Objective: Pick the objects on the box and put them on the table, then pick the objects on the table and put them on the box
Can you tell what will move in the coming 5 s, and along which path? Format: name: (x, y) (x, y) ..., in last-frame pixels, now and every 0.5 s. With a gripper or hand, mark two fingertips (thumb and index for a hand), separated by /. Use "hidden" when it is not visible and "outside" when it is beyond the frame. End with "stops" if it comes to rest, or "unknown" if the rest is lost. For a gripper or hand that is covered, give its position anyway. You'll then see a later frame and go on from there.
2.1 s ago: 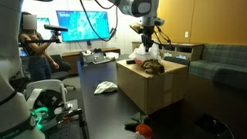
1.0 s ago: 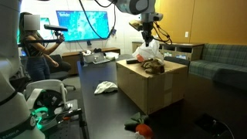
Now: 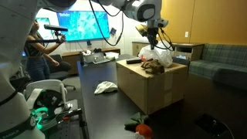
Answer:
white plastic bag: (156, 54) (157, 54) (157, 53) (157, 53) (157, 53) (157, 53) (157, 53) (158, 54) (159, 54) (162, 56) (163, 57)
hand on the right: (63, 36)/(66, 37) (56, 34)/(58, 36) (55, 34)/(58, 35) (56, 35)/(59, 37) (59, 37)/(62, 39) (60, 38)/(63, 40) (61, 40)/(64, 41) (62, 42)/(65, 43) (63, 44)/(66, 45) (63, 45)/(66, 47) (63, 47)/(66, 48)
gripper: (153, 50)/(152, 49) (153, 46)/(149, 42) (147, 43)/(141, 39) (136, 49)/(131, 46) (129, 50)/(123, 48) (130, 50)/(124, 48) (133, 51)/(127, 48) (132, 51)/(126, 49) (136, 54)/(130, 51) (142, 56)/(136, 53) (143, 59)/(138, 56)

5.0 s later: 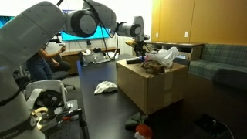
hand on the right: (63, 47)/(66, 48) (63, 47)/(65, 49) (62, 49)/(65, 50) (62, 49)/(65, 51) (62, 49)/(65, 51) (60, 46)/(62, 47) (59, 40)/(61, 42) (58, 39)/(61, 40) (59, 43)/(62, 44) stops
gripper: (143, 59)/(138, 56) (144, 60)/(138, 56) (144, 62)/(138, 60) (144, 62)/(138, 60) (141, 63)/(138, 61) (138, 64)/(138, 64) (137, 63)/(136, 62) (135, 55)/(134, 55) (136, 55)/(133, 55) (142, 59)/(135, 59) (144, 59)/(136, 58)

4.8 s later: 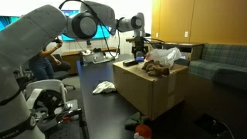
gripper: (145, 59)/(136, 59) (141, 59)/(133, 58) (139, 59)/(131, 57) (142, 60)/(134, 58) (142, 62)/(134, 60) (142, 63)/(136, 62) (142, 63)/(134, 61) (141, 63)/(134, 61) (140, 62)/(134, 59) (141, 62)/(137, 58) (144, 61)/(139, 59)

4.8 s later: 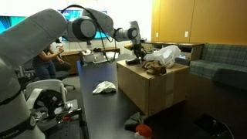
blue sponge: (143, 59) (144, 58) (145, 58) (146, 58) (147, 58) (146, 57) (138, 52) (125, 53) (117, 58) (111, 71) (105, 87)
hand on the right: (61, 47)/(64, 49) (62, 47)/(65, 48) (63, 48)/(66, 49) (63, 48)/(66, 49) (63, 47)/(65, 49) (59, 42)/(62, 43) (54, 38)/(57, 39) (46, 33)/(49, 34) (36, 32)/(39, 33) (29, 35)/(32, 36) (22, 37)/(26, 38)
hand on the left: (64, 61)/(63, 64) (64, 61)/(64, 64) (64, 61)/(64, 64) (64, 61)/(64, 64) (64, 61)/(64, 64) (64, 61)/(64, 64) (63, 60)/(63, 63) (61, 60)/(61, 63) (59, 61)/(59, 65) (57, 62)/(56, 65) (53, 63)/(52, 67)
gripper: (143, 62)/(138, 59) (145, 60)/(141, 58) (147, 61)/(143, 59) (148, 60)/(145, 59) (148, 60)/(147, 60) (146, 59)/(145, 59) (136, 54)/(136, 54) (124, 54)/(123, 54) (116, 58)/(115, 58) (110, 71)/(109, 71) (102, 89)/(101, 88)

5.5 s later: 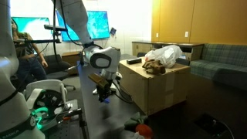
blue sponge: (105, 100) (114, 100) (115, 102) stops
hand on the right: (20, 38)/(24, 39) outside outside outside (26, 30)/(29, 32) (31, 27)/(35, 29) (34, 25)/(38, 27) (38, 25)/(41, 27) (43, 27)/(46, 29) (45, 29)/(48, 31) (49, 30)/(52, 32)
hand on the left: (47, 64)/(46, 68) (46, 64)/(46, 68) (46, 64)/(46, 68) (46, 65)/(46, 68) (47, 65)/(46, 68) (48, 65)/(48, 68) (49, 65)/(48, 68) (50, 64)/(49, 68) (46, 54)/(46, 57) (46, 46)/(47, 49) (49, 45)/(50, 48)
gripper: (102, 102)/(100, 101) (109, 103)/(108, 101) (111, 105)/(109, 102) (111, 108)/(106, 100) (109, 104)/(105, 96) (110, 92)/(106, 84) (111, 79)/(107, 73) (112, 69)/(108, 64) (113, 62)/(108, 58) (111, 55)/(106, 53) (108, 54)/(104, 53)

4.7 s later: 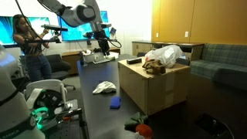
hand on the right: (46, 29)/(49, 31) (51, 31)/(54, 33) (53, 33)/(56, 34) (55, 34)/(57, 36) (54, 35)/(57, 37) (55, 36)/(57, 38) (53, 39)/(56, 41) (52, 42)/(55, 43) (53, 41)/(55, 42) (53, 40)/(56, 41) (55, 42)/(58, 43)
hand on the left: (48, 45)/(49, 48) (49, 46)/(50, 49) (51, 46)/(51, 49) (52, 45)/(53, 47) (52, 43)/(55, 43) (52, 44)/(55, 44) (54, 52)/(55, 54) (54, 58)/(55, 61) (55, 59)/(55, 61) stops
gripper: (109, 55)/(105, 53) (109, 52)/(105, 51) (111, 49)/(107, 49) (112, 48)/(107, 48) (114, 50)/(111, 49) (117, 50)/(114, 50) (118, 52)/(115, 51) (127, 58)/(124, 57) (140, 61)/(135, 60) (144, 62)/(136, 60) (143, 62)/(134, 60)

